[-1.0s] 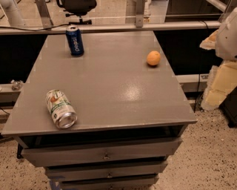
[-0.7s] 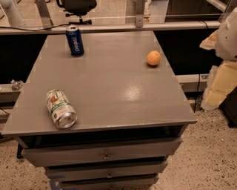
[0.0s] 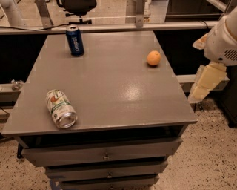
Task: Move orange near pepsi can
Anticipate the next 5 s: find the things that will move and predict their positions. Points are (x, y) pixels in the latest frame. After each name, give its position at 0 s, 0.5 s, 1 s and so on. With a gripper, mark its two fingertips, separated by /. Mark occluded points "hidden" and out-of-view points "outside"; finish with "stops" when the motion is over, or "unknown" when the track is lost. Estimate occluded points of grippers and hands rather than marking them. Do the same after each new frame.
orange: (154, 58) (154, 58) (154, 58) (154, 58) (154, 58) (154, 58) (153, 58) (152, 54) (151, 44) (147, 42) (132, 37)
robot gripper with yellow fingers: (192, 100)/(194, 45) (181, 87)/(189, 41) (172, 78)/(185, 39) (165, 73)/(180, 42) (155, 70)/(170, 44) (149, 71)/(161, 49) (145, 67)/(151, 54) (145, 60)/(149, 51) (144, 50)/(149, 42) (140, 48)/(145, 40) (126, 44)/(130, 35)

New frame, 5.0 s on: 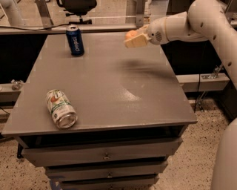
orange: (132, 37) (113, 38) (97, 40) (95, 42) (92, 44) (90, 45) stops
robot gripper with yellow fingers: (126, 44)/(130, 35) (107, 45)/(111, 36) (91, 48)/(95, 39) (89, 49)/(92, 40) (86, 50)/(90, 42) (84, 51)/(88, 43) (84, 51)/(88, 43) (83, 52)/(88, 43) (81, 55)/(90, 40) (84, 56)/(96, 37) (93, 52)/(104, 34)

